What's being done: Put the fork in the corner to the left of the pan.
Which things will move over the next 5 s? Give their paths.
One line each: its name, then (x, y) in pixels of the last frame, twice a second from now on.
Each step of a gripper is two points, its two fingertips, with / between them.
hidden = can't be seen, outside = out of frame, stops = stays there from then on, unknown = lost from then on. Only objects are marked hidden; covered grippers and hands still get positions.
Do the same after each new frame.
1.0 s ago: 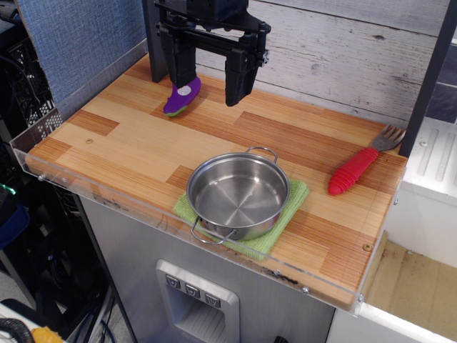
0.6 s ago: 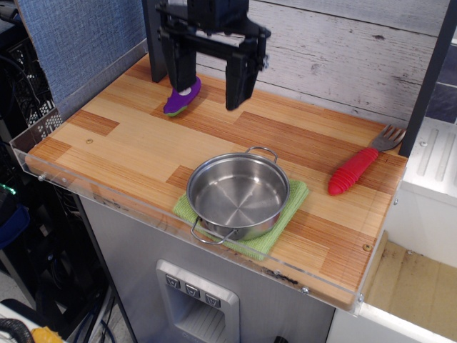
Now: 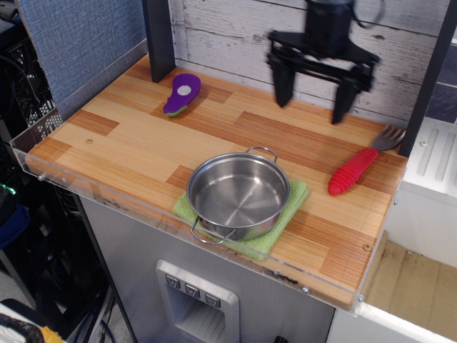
red-handled fork: (365, 160) (365, 160) (365, 160) (363, 159) (351, 156) (292, 107) (190, 77) (103, 57) (73, 76) (101, 105) (108, 128)
black robot gripper: (282, 106)/(336, 123) (313, 143)/(362, 163) (317, 158)/(364, 179) (318, 167)/(360, 186) (320, 170)/(348, 182) (259, 122)/(287, 133) (156, 91)/(184, 103) (68, 71)/(96, 82) (41, 89)/(66, 98) (72, 117)/(95, 126) (80, 140)/(102, 149)

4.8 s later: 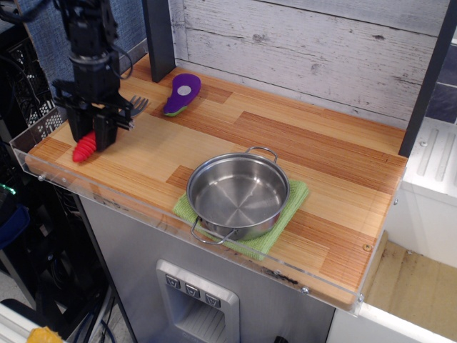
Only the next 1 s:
black robot gripper: (80, 141)/(102, 151) (84, 127)/(110, 136) (102, 67)/(145, 76)

